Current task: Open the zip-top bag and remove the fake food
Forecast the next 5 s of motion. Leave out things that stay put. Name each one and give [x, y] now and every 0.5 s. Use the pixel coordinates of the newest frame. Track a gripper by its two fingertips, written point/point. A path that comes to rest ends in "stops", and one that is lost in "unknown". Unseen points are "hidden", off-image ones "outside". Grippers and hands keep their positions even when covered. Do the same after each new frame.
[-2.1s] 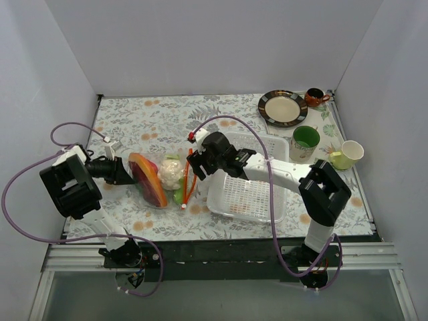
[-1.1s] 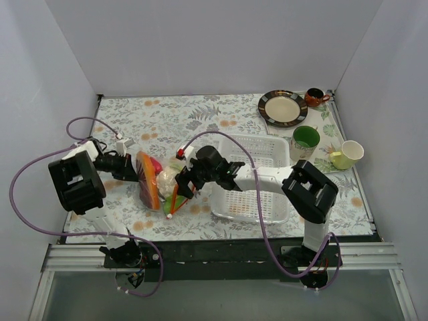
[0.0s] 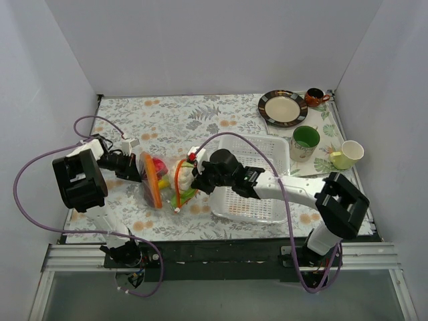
clear zip-top bag with orange zipper: [165, 180] [166, 179] [167, 179] [167, 179] [165, 180] [163, 180] [160, 179] [157, 177] [160, 184] [158, 183] [153, 183]
fake meat slab: [151, 180] [150, 179] [150, 179] [150, 179] [150, 179] [151, 180] [152, 177] [153, 171] [154, 183] [150, 183] [144, 180]
fake cauliflower: [185, 177] [210, 169] [242, 162] [243, 162] [241, 156] stops
green fake cucumber: [179, 195] [178, 192] [177, 192] [177, 192] [178, 192] [179, 192] [183, 193] [189, 194] [202, 198] [205, 200] [207, 201]
yellow fake banana: [172, 179] [172, 177] [173, 177] [173, 177] [173, 177] [173, 179] [175, 182] hidden [179, 187] [175, 187] [169, 186]
red fake bell pepper: [157, 169] [158, 169] [158, 169] [158, 169] [158, 169] [158, 169] [160, 168] [163, 167] [165, 172] [163, 171] [159, 169]
robot's left gripper: [141, 180]/[142, 180] [141, 180]/[142, 180] [141, 180]/[142, 180] [141, 180]/[142, 181] [141, 181]/[142, 181] [141, 181]/[141, 181] [139, 180]/[140, 180] [134, 155]/[135, 155] [135, 170]/[136, 171] [127, 170]/[128, 170] [122, 166]/[123, 166]
robot's right gripper: [192, 184]/[192, 184] [217, 181]/[217, 181] [259, 179]/[262, 178] [232, 159]/[252, 147] [190, 181]/[195, 173] [167, 187]/[180, 170] [180, 194]/[195, 179] [182, 191]/[194, 180] [193, 179]/[201, 171] [195, 198]/[205, 183] [202, 205]/[207, 195]

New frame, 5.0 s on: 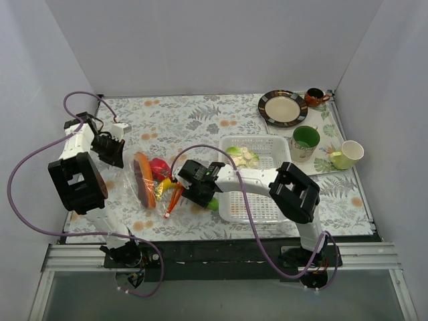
clear zip-top bag with orange zipper: [153, 183] [155, 180] [156, 179] [152, 179] [151, 178] [152, 171] [155, 170] [159, 176] [165, 176] [164, 179] [158, 185]
fake meat slab: [144, 180] [148, 177] [150, 179] [142, 177] [143, 176] [146, 169] [151, 171] [153, 177] [157, 175] [158, 178] [159, 189]
fake cauliflower: [242, 159] [241, 162] [241, 162] [241, 162] [241, 161] [241, 161] [241, 162] [241, 162] [241, 162] [240, 161] [231, 157]
green fake cucumber: [207, 201] [207, 167] [255, 182] [271, 190] [272, 191] [272, 191] [273, 189] [274, 191] [274, 196] [271, 200] [248, 198]
yellow fake banana: [169, 186] [183, 178] [187, 177] [177, 179] [175, 178] [179, 177] [187, 172] [217, 162] hidden [272, 158] [256, 159]
red fake bell pepper: [159, 169] [160, 165] [164, 165] [159, 165] [159, 165] [164, 162] [170, 165] [171, 175] stops
white plastic basket: [257, 179] [257, 179] [257, 179] [257, 179] [257, 179] [257, 179] [257, 179] [257, 179] [257, 179] [254, 178] [237, 174]
robot's left gripper: [122, 166]/[123, 166] [125, 167]/[126, 168] [125, 170]/[126, 170] [120, 166]/[121, 166] [124, 165]/[125, 166] [128, 150]/[128, 151] [130, 151]/[131, 151] [131, 155]/[132, 155] [146, 145]/[147, 146] [146, 159]/[146, 160] [139, 182]/[140, 183]
robot's right gripper: [202, 205]/[207, 195] [196, 166]/[203, 158] [242, 174]/[263, 165] [197, 169]/[210, 151] [182, 186]/[188, 169] [186, 188]/[189, 180] [203, 181]/[205, 178] [261, 175]/[265, 172] [245, 163]/[267, 153] [209, 177]/[229, 163] [192, 191]/[207, 175]

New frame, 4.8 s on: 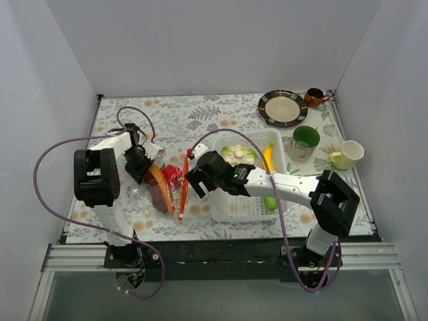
fake meat slab: [159, 189] [158, 189] [155, 188] [153, 187] [149, 186] [150, 186] [153, 187] [154, 185] stops
fake cauliflower: [238, 157] [227, 157] [230, 157] [233, 157] stops
green fake cucumber: [268, 198] [233, 198] [236, 200] [239, 201] [237, 200] [237, 200] [237, 200] [237, 200] [237, 199] [233, 200] [230, 203]
yellow fake banana: [268, 157] [249, 163] [254, 172] [259, 180] [260, 181] [259, 182] [259, 182] [259, 182] [259, 184] [259, 180] [259, 175]
red fake bell pepper: [172, 176] [171, 175] [169, 174] [167, 173] [164, 174] [165, 175] [167, 176] [177, 174] [215, 168] [243, 183] [250, 199]
white plastic basket: [248, 176] [232, 174] [239, 176] [246, 179] stops
robot's left gripper: [140, 183]/[140, 183] [138, 182]/[139, 183] [135, 182]/[136, 182] [130, 178]/[131, 179] [128, 176]/[128, 177] [128, 175]/[128, 176] [138, 175]/[139, 176] stops
robot's right gripper: [196, 188]/[213, 173] [188, 190]/[202, 174] [196, 180]/[212, 163] [183, 186]/[194, 168] [174, 189]/[182, 170] [167, 187]/[175, 169] [162, 187]/[170, 171] [174, 188]/[182, 174] [214, 162]/[230, 152] [212, 168]/[229, 153] [178, 182]/[189, 166]

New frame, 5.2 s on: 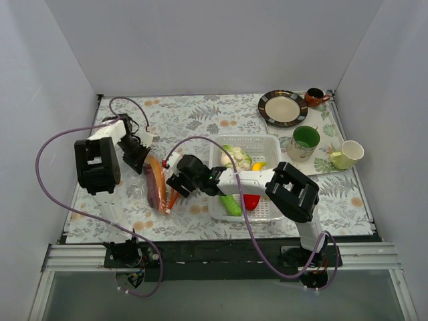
clear zip-top bag with orange zipper: [155, 183] [158, 172] [158, 157] [160, 155] [160, 155] [160, 155] [161, 156] [165, 161] stops
fake meat slab: [155, 183] [160, 176] [162, 163] [163, 162] [163, 162] [163, 162] [163, 163] [166, 165] stops
green fake cucumber: [230, 203] [231, 203] [231, 204] [235, 205] [237, 205] [237, 205] [238, 205] [239, 206] [242, 207] stops
red fake bell pepper: [251, 199] [250, 199] [251, 199] [253, 200] [255, 200] [255, 200] [255, 200] [257, 200] stops
white plastic basket: [246, 179] [246, 179] [246, 179] [250, 179] [251, 179] [252, 179] [252, 179] [254, 179] [258, 180] stops
robot's left gripper: [141, 173]/[141, 173] [148, 148]/[149, 149] [152, 123]/[153, 124] [152, 129]/[153, 130] [132, 139]/[147, 147] [143, 127]/[155, 138] [149, 140]/[158, 148] [149, 138]/[150, 139] [140, 132]/[153, 140] [149, 147]/[159, 154] [154, 153]/[155, 154]
robot's right gripper: [179, 188]/[189, 172] [180, 189]/[192, 173] [186, 191]/[199, 176] [186, 189]/[200, 174] [185, 191]/[198, 175] [183, 193]/[196, 178] [183, 193]/[196, 178] [185, 191]/[200, 177] stops

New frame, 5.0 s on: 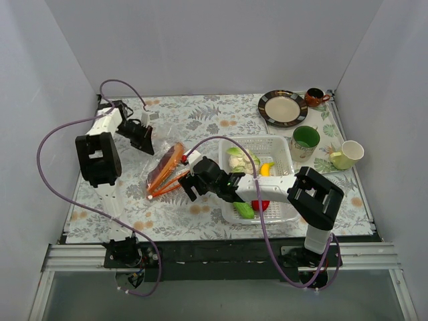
clear zip-top bag with orange zipper: [166, 162] [154, 147] [165, 140] [172, 145] [164, 164] [160, 174] [162, 174] [161, 175] [157, 177] [160, 178] [164, 179]
fake meat slab: [165, 168] [153, 157] [165, 153] [170, 156] [160, 168] [157, 174] [160, 175] [160, 176] [156, 180] [158, 181] [163, 180]
robot's left gripper: [154, 153]/[154, 153] [147, 131]/[148, 131] [153, 137]/[154, 137] [185, 142]/[185, 142] [142, 166]/[143, 166] [148, 175]/[149, 175] [151, 175]/[152, 176] [151, 175]/[152, 176] [155, 176]/[155, 177] [156, 176]/[157, 177] [162, 178]/[163, 178]
robot's right gripper: [186, 190]/[200, 176] [186, 190]/[201, 177] [187, 191]/[202, 177] [189, 188]/[204, 174] [189, 186]/[205, 172] [177, 181]/[192, 168] [179, 185]/[193, 172] [173, 181]/[186, 169] [162, 182]/[175, 171] [162, 179]/[176, 173] [167, 183]/[182, 182]

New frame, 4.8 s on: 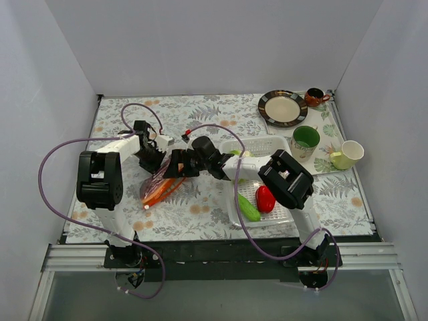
clear zip-top bag with orange zipper: [162, 179] [167, 179] [168, 179] [166, 177] [166, 176] [169, 176] [170, 177] [172, 177] [173, 179] [176, 183] [177, 186]
fake meat slab: [159, 181] [167, 179] [168, 179] [165, 181] [165, 179] [167, 179] [169, 179] [170, 178] [172, 180] [177, 185] [177, 189]
robot's left gripper: [158, 177]/[159, 177] [165, 178]/[166, 179] [167, 179]/[167, 180] [165, 178]/[166, 179] [165, 177]/[166, 177] [165, 177]/[166, 177] [167, 178]/[167, 178] [168, 178]/[169, 179] [170, 179]/[170, 179] [174, 188]/[174, 188] [173, 192]/[174, 192]
robot's right gripper: [163, 177]/[178, 176] [176, 187]/[188, 185] [181, 186]/[188, 185] [173, 184]/[186, 182] [172, 179]/[180, 181] [171, 175]/[176, 178] [171, 170]/[175, 173] [174, 169]/[177, 171] [180, 172]/[183, 174] [185, 179]/[187, 179] [191, 184]/[198, 184]

